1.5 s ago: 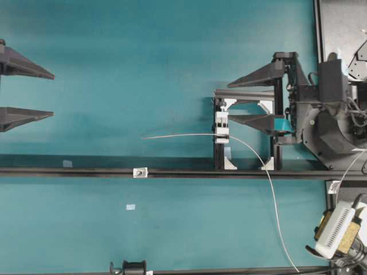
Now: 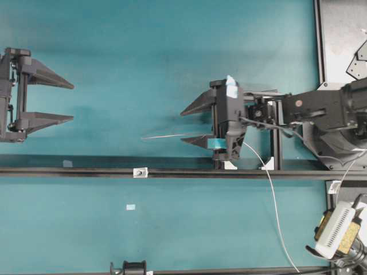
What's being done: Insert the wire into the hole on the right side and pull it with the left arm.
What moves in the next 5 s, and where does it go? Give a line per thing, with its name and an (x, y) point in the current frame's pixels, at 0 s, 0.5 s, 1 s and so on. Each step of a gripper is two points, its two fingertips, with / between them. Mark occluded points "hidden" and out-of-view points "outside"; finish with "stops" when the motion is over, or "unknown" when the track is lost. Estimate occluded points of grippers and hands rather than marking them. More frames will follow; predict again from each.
thin white wire: (257, 155) (257, 155) (257, 155) (257, 155) (257, 155) (256, 158) (254, 161) (252, 165) (254, 177) (253, 189) (252, 195)
robot's left gripper: (73, 82)/(71, 125) (73, 81)/(71, 125) (71, 82)/(70, 125) (71, 82)/(70, 126) (71, 82)/(70, 125) (71, 82)/(70, 125) (72, 82)/(70, 125) (78, 88)/(75, 131) (97, 107)/(92, 149) (108, 129)/(100, 170) (116, 152)/(106, 192)
robot's right gripper: (183, 142)/(185, 112) (171, 144)/(173, 115) (164, 141)/(166, 116) (166, 129)/(166, 128) (165, 129)/(165, 128) (168, 123)/(168, 122) (175, 116)/(175, 115) (182, 124)/(182, 123) (192, 146)/(192, 145) (189, 165)/(189, 164) (181, 177)/(181, 176)

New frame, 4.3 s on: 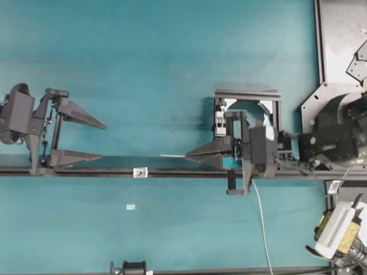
thin white wire: (254, 184) (252, 195) (250, 195) (249, 195) (248, 195) (246, 195) (243, 195) (233, 197) (220, 198) (211, 199) (211, 199)
robot's left gripper: (105, 121)/(98, 163) (113, 145)/(103, 186) (121, 156)/(110, 195) (121, 156)/(110, 196) (122, 156)/(111, 196) (122, 156)/(111, 196) (123, 156)/(112, 196) (125, 157)/(114, 198) (126, 158)/(115, 198) (127, 159)/(117, 198) (131, 160)/(122, 198)
robot's right gripper: (190, 157)/(190, 157) (183, 177)/(183, 177) (181, 176)/(181, 175) (179, 174)/(179, 174) (178, 175)/(178, 174) (177, 176)/(177, 175) (174, 177)/(175, 177) (167, 172)/(167, 171) (158, 172)/(158, 171) (153, 171)/(153, 171) (152, 171)/(152, 170)

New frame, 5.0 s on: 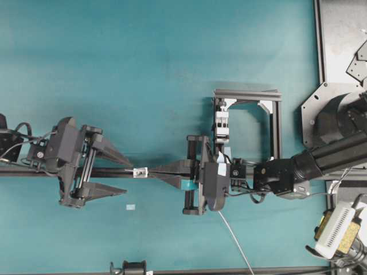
thin white wire: (211, 199) (211, 199) (210, 199) (210, 199) (208, 200) (202, 200) (191, 199) (180, 193) (174, 189) stops
robot's left gripper: (131, 160)/(122, 199) (131, 156)/(125, 194) (131, 173)/(131, 175) (129, 174)/(129, 174) (129, 175)/(129, 175) (126, 175)/(126, 175) (105, 169)/(105, 169) (76, 161)/(76, 161) (62, 159)/(62, 159) (67, 149)/(62, 173) (70, 136)/(64, 171)
robot's right gripper: (152, 171)/(152, 171) (152, 171)/(152, 171) (152, 171)/(152, 170) (152, 171)/(152, 170) (152, 179)/(153, 167) (150, 191)/(154, 156) (151, 191)/(154, 156) (151, 191)/(155, 156) (151, 191)/(155, 156) (151, 191)/(155, 156) (155, 188)/(159, 153)

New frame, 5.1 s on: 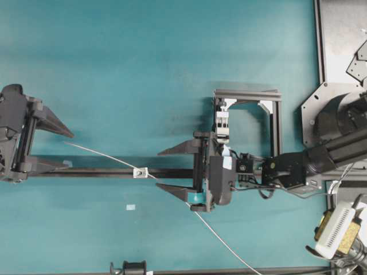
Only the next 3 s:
robot's left gripper: (71, 133)/(65, 169) (78, 115)/(74, 152) (80, 105)/(78, 142) (80, 104)/(78, 140) (80, 102)/(79, 138) (80, 102)/(79, 137) (80, 98)/(78, 135)
robot's right gripper: (158, 187)/(161, 152) (160, 171)/(165, 136) (165, 153)/(172, 118) (165, 149)/(172, 114) stops

